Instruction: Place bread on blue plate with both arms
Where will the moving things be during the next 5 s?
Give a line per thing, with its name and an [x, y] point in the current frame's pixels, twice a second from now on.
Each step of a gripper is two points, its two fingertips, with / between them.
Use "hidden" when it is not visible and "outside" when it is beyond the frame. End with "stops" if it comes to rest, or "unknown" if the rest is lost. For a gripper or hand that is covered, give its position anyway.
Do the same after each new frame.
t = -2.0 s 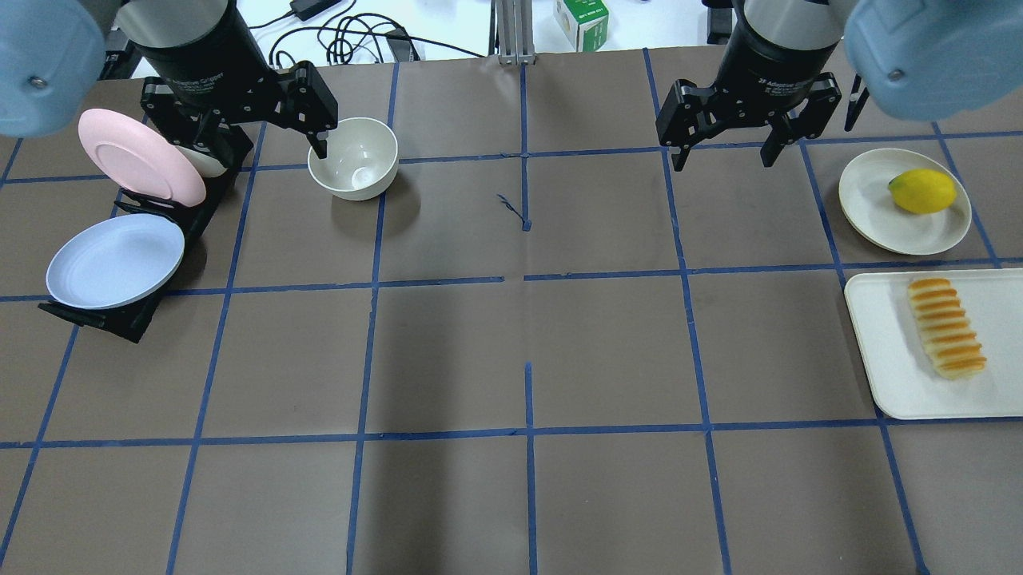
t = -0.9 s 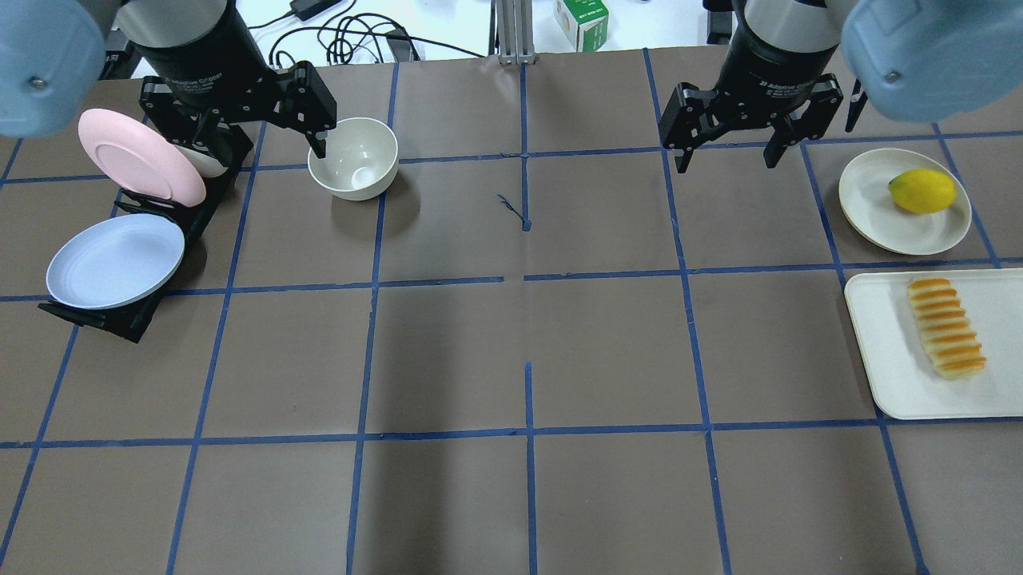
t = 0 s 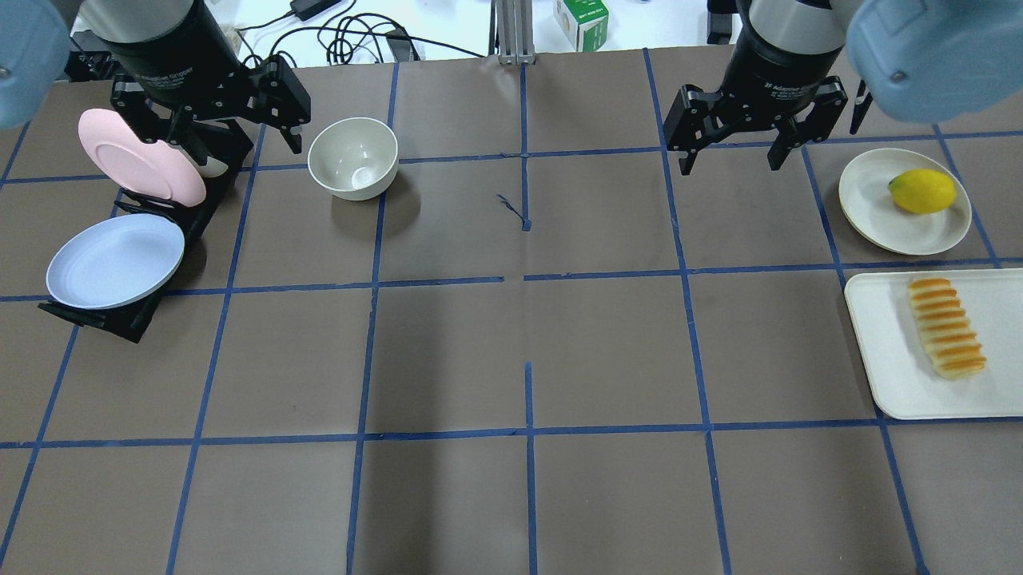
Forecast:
robot's left gripper: [210, 156]/[295, 145] [113, 158]/[198, 134] outside/[69, 173] outside/[50, 223] [6, 271]/[61, 238] [23, 280]/[68, 254] [47, 278]/[62, 269] [54, 276]/[54, 276] [52, 286]/[52, 286] [52, 286]/[52, 286] [47, 264]/[47, 264]

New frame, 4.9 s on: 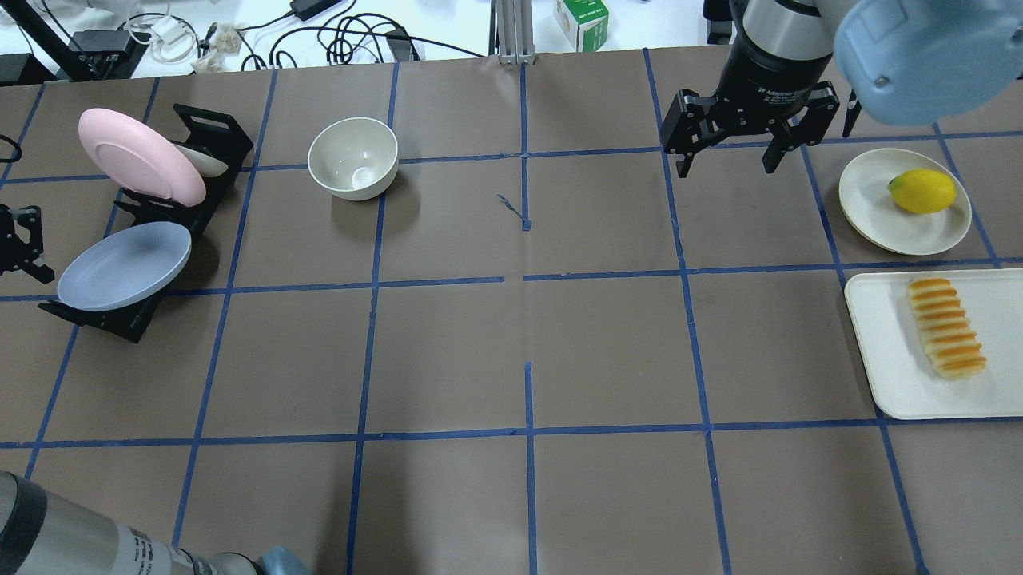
blue plate: [125, 265] [125, 265] [122, 266] [122, 264] [140, 266] [162, 269] [318, 259] [438, 260] [518, 257] [518, 267] [518, 272]
ridged bread loaf: [946, 327] [946, 327] [946, 327] [946, 327] [946, 327] [946, 327] [946, 327] [946, 327] [949, 313] [936, 276] [886, 237]
robot's left gripper: [51, 274]/[51, 274] [48, 264]/[65, 255] [62, 280]/[75, 273] [71, 277]/[71, 277] [69, 282]/[69, 281] [123, 282]/[123, 282] [253, 272]/[253, 272] [377, 268]/[377, 268] [467, 268]/[467, 268] [466, 286]/[466, 286] [411, 266]/[454, 249]
robot's right gripper: [684, 170]/[764, 167] [685, 172]/[765, 169] [706, 169]/[785, 168] [776, 199]/[853, 201] [867, 256]/[936, 256] [894, 309]/[958, 303] [919, 325]/[982, 316] [914, 335]/[971, 328] [941, 321]/[964, 318] [940, 287]/[950, 285] [890, 240]/[897, 239]

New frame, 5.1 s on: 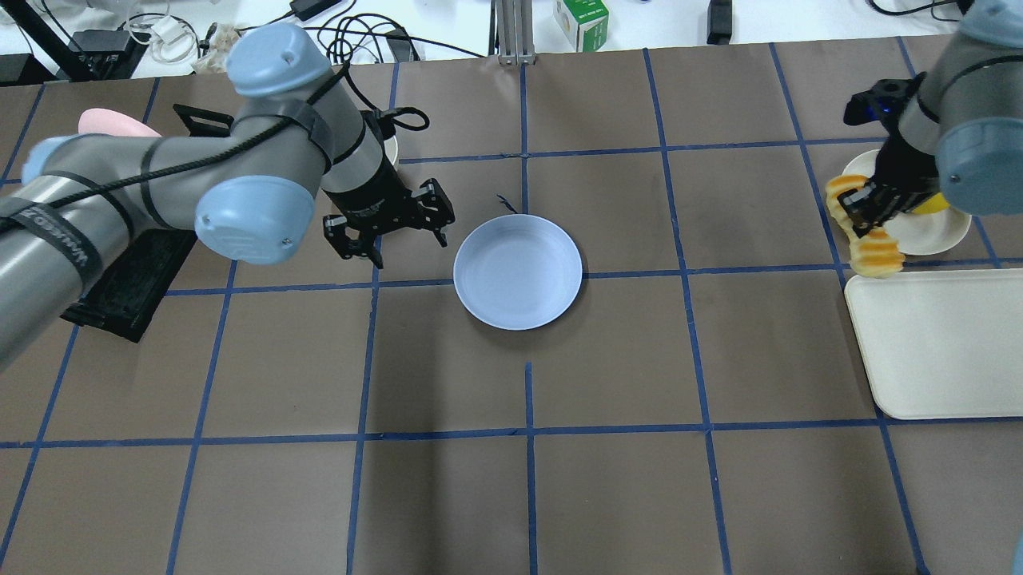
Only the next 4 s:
ridged bread loaf: [863, 227] [687, 221] [604, 241] [531, 262] [542, 270] stops
robot's left gripper: [383, 258]/[437, 241] [279, 234]/[362, 227] [273, 205]/[358, 197] [276, 190]/[360, 181] [280, 202]/[363, 192] stops
robot's right gripper: [857, 231]/[864, 229] [685, 219]/[691, 218] [572, 236]/[579, 236] [529, 253]/[536, 254] [503, 255]/[546, 258] [509, 211]/[571, 216] [619, 157]/[690, 158] [730, 158]/[813, 157] [734, 167]/[818, 166]

